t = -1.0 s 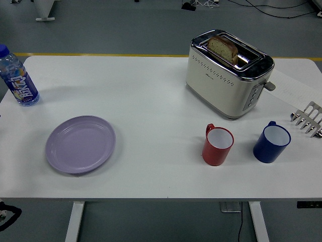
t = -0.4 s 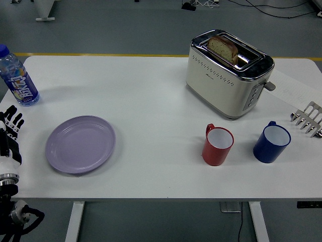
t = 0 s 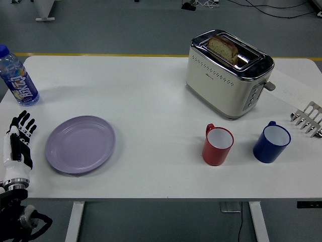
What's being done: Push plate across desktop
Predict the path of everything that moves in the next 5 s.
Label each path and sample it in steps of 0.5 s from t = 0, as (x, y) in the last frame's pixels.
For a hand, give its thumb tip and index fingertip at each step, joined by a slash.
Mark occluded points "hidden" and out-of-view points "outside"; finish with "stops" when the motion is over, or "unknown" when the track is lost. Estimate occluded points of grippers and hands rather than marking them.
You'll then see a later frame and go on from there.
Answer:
purple plate: (80, 145) (80, 145) (88, 144) (100, 145) (113, 147) (127, 150) (142, 155) (152, 161) (160, 165) (162, 166) (162, 166)
black and white robot hand: (15, 118)/(25, 111) (31, 123)/(41, 115) (43, 124)/(53, 116) (54, 123)/(64, 115) (67, 122)/(78, 115) (82, 123)/(93, 116) (97, 123)/(109, 117) (108, 126)/(121, 120) (116, 129)/(129, 123) (104, 122)/(118, 117) (59, 103)/(75, 98)

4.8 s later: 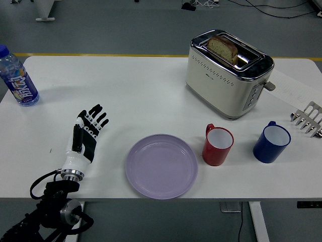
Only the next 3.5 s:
black and white robot hand: (84, 111)/(99, 105) (23, 91)/(40, 86) outside outside outside outside outside outside

